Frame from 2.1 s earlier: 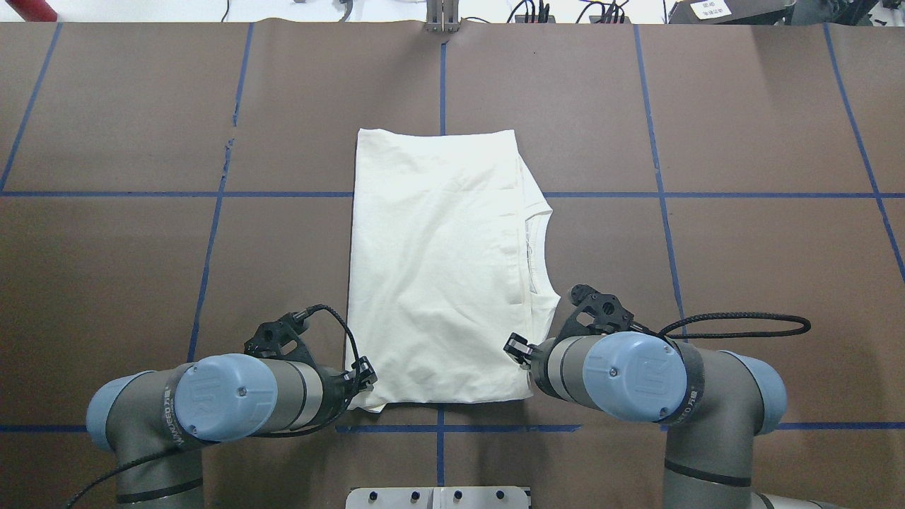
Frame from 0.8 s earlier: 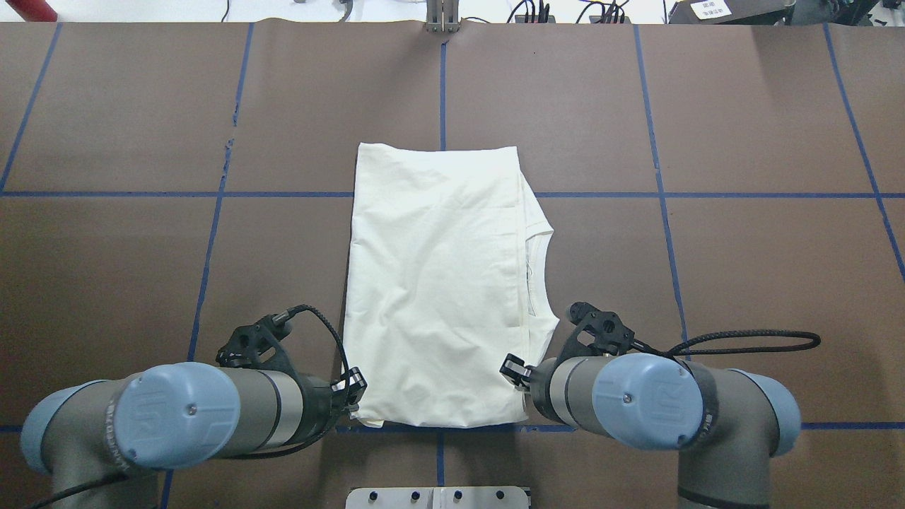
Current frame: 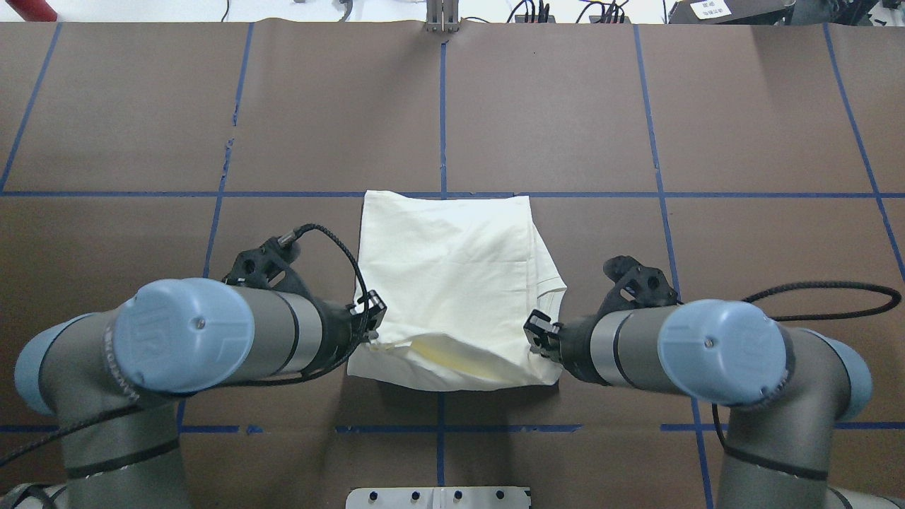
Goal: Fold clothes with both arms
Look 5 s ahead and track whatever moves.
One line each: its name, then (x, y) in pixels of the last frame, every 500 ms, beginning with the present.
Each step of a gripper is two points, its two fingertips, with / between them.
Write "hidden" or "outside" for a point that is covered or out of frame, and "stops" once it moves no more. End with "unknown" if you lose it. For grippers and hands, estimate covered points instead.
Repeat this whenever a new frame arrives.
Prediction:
white shirt: (452, 294) (454, 276) (464, 254) (466, 248) (468, 243) stops
robot's left gripper: (370, 335)/(371, 334) (365, 256)/(366, 255) (384, 224)/(385, 223) (379, 190)/(382, 189) (336, 196)/(357, 187) (333, 200)/(349, 193) (335, 197)/(347, 192) (341, 187)/(341, 186) (336, 188)/(337, 188) (340, 194)/(340, 194) (401, 198)/(401, 198)
robot's right gripper: (535, 350)/(537, 351) (521, 265)/(523, 267) (528, 232)/(530, 234) (531, 216)/(533, 217) (535, 207)/(537, 209) (545, 162)/(567, 177) (512, 188)/(553, 214) (501, 253)/(511, 258) (507, 200)/(507, 200) (539, 108)/(539, 108) (620, 93)/(620, 93)

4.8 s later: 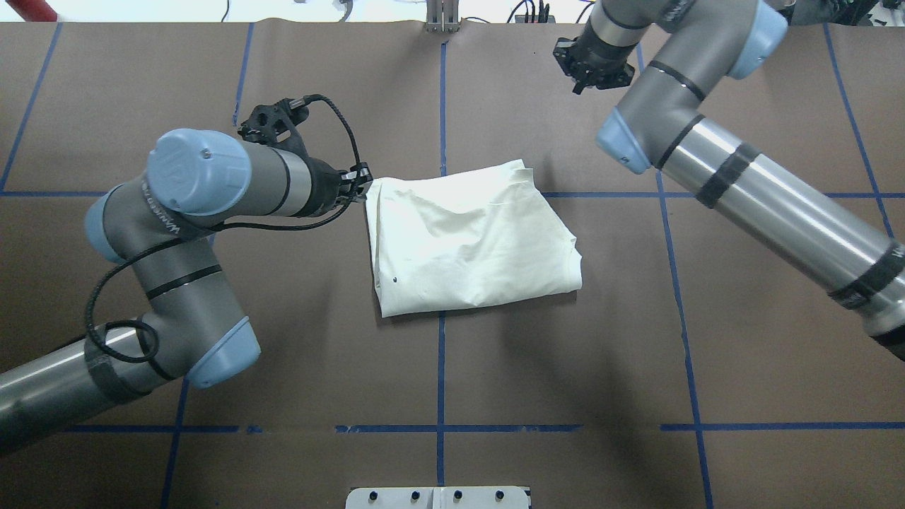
robot's left gripper: (364, 195)/(364, 195) (429, 206)/(429, 206) (471, 226)/(471, 226) (460, 209)/(460, 209) (398, 145)/(399, 144) (375, 162)/(379, 162) (375, 185)/(395, 181) (377, 193)/(394, 190) (386, 194)/(387, 194) (389, 189)/(390, 189) (371, 181)/(372, 181)
robot's right gripper: (579, 91)/(579, 91) (640, 96)/(640, 96) (648, 102)/(648, 102) (650, 102)/(650, 102) (647, 104)/(647, 104) (654, 111)/(655, 111) (664, 121)/(675, 126) stops

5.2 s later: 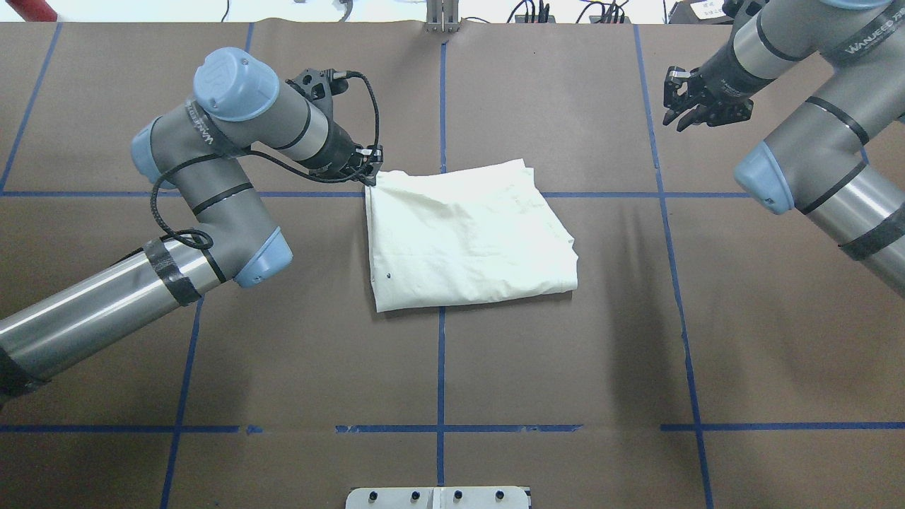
robot's left gripper: (366, 183)/(366, 183) (355, 184)/(357, 184) (281, 176)/(309, 171) (169, 174)/(198, 177) (2, 153)/(35, 162) outside outside outside outside outside outside
robot's right gripper: (664, 122)/(677, 127) (664, 122)/(679, 128) (697, 134)/(713, 141) (786, 154)/(806, 159) (884, 168)/outside outside outside outside stops

